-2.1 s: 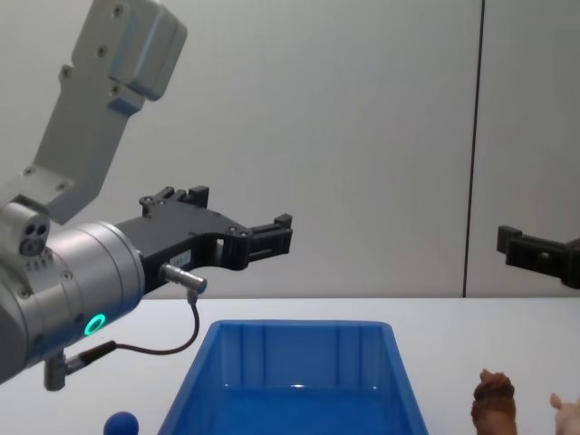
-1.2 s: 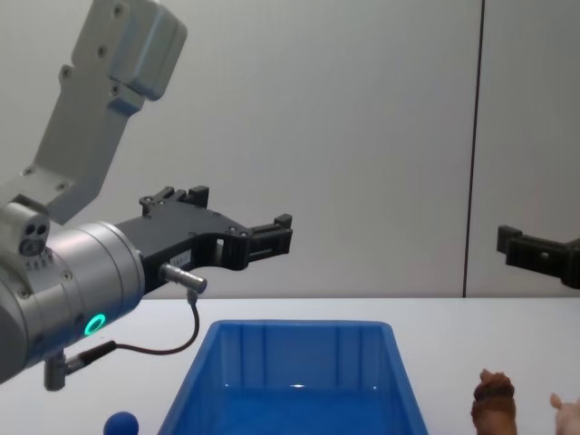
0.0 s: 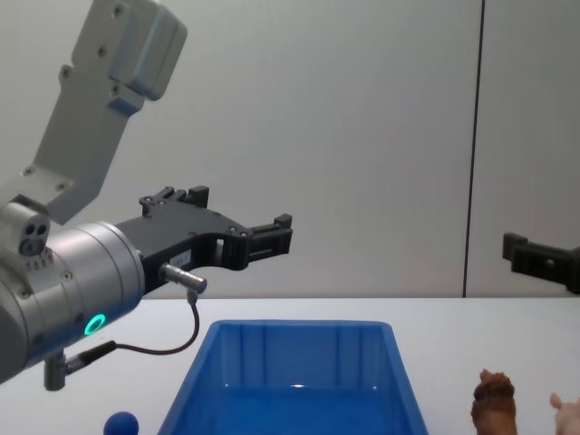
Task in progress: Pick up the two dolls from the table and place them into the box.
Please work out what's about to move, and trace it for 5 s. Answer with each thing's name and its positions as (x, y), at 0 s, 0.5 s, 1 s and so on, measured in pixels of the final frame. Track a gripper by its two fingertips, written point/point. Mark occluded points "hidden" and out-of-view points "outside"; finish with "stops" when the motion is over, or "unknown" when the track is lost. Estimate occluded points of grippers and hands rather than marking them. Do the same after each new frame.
pink toy pig: (577, 430) (577, 430) (577, 430) (576, 430) (575, 430) (575, 430) (575, 404) (539, 341) (448, 359) (345, 401) (263, 433)
robot's right gripper: (507, 252)/outside (538, 306)/outside (562, 368)/outside (563, 416)/outside outside outside outside (530, 355)/(563, 348) (428, 313)/(459, 305) (329, 334)/(377, 321) (322, 341)/(397, 320)

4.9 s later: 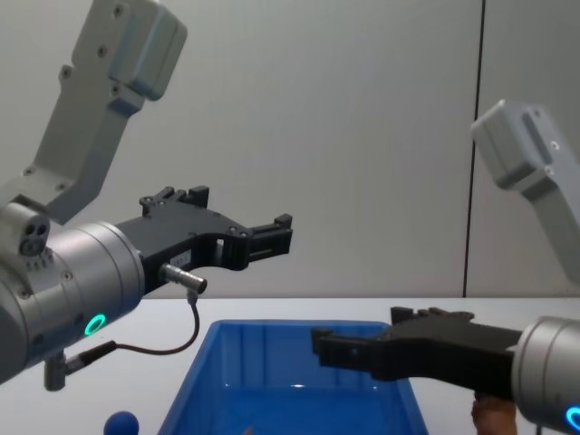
brown toy lion: (494, 419) (494, 419) (494, 419) (494, 419) (494, 419) (494, 419) (481, 396) (458, 357) (424, 338) (342, 395) (309, 418)
robot's right gripper: (314, 343)/(388, 323) (375, 327)/(454, 306) (445, 345)/(532, 323) (468, 394)/(560, 371) (458, 433)/(550, 412) outside outside (472, 398)/(502, 392) (409, 329)/(438, 324) (324, 329)/(366, 322) (323, 333)/(402, 318)

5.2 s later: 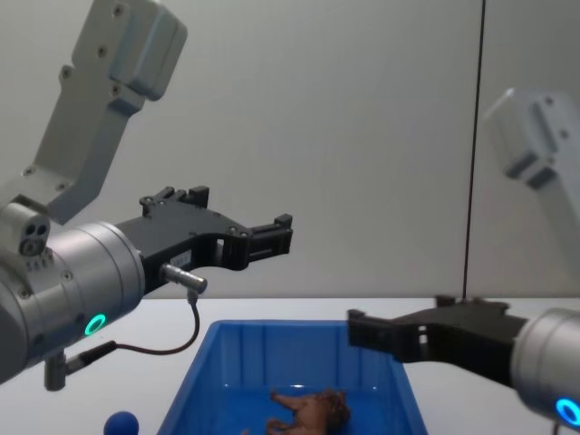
blue rounded toy: (121, 433) (121, 433) (121, 433) (121, 433) (121, 433) (121, 433) hidden hidden hidden (119, 433) (114, 416)
robot's left gripper: (203, 201)/(280, 229) (203, 201)/(280, 229) (181, 211)/(259, 237) (111, 247)/(191, 272) (81, 299)/(158, 325) (81, 338)/(152, 368) (71, 368)/(138, 403) (77, 381)/(141, 416) (89, 393)/(151, 429) (100, 420)/outside (107, 417)/(125, 428)
robot's right gripper: (351, 325)/(434, 310) (425, 315)/(514, 298) (453, 311)/(545, 293) (461, 310)/(554, 292) stops

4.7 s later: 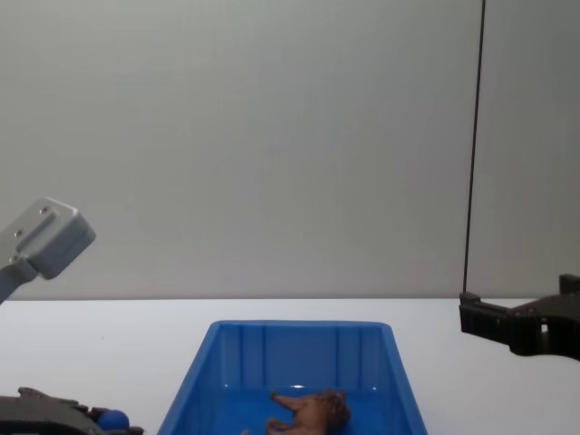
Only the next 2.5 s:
blue rounded toy: (113, 432) (114, 405) (144, 313) (228, 269) hidden hidden
robot's left gripper: (103, 424)/outside (109, 390)/(125, 399) (141, 298)/(153, 304) (221, 247)/(233, 252) (285, 227)/(328, 244) (298, 218)/(362, 243)

